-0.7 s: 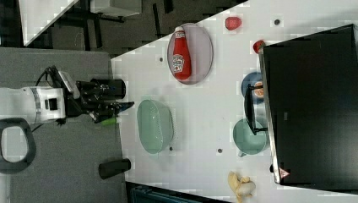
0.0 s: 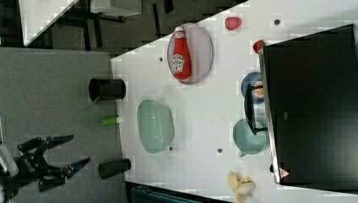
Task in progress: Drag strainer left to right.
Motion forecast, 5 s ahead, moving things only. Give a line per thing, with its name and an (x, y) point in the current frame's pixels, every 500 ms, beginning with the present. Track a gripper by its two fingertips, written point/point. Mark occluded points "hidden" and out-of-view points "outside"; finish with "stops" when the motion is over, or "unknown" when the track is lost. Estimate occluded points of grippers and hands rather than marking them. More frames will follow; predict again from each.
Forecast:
green oval strainer: (156, 127) (156, 127) (156, 127) (156, 127) (156, 127) (156, 127) (164, 123) (172, 120) (181, 117) (195, 117) (203, 117)
black robot gripper: (74, 137)/(90, 159) (96, 136)/(106, 157) (118, 134)/(123, 154) (134, 130)/(137, 150) (147, 124)/(150, 145) (160, 118)/(163, 140) (169, 114)/(172, 137) (178, 110)/(181, 134) (187, 105)/(191, 131) (204, 105)/(207, 132) (213, 105)/(216, 133)

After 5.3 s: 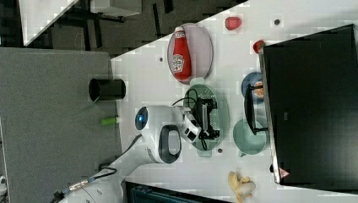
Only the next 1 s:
black robot gripper: (216, 105)/(219, 133) (218, 104)/(223, 130) (180, 103)/(187, 130)

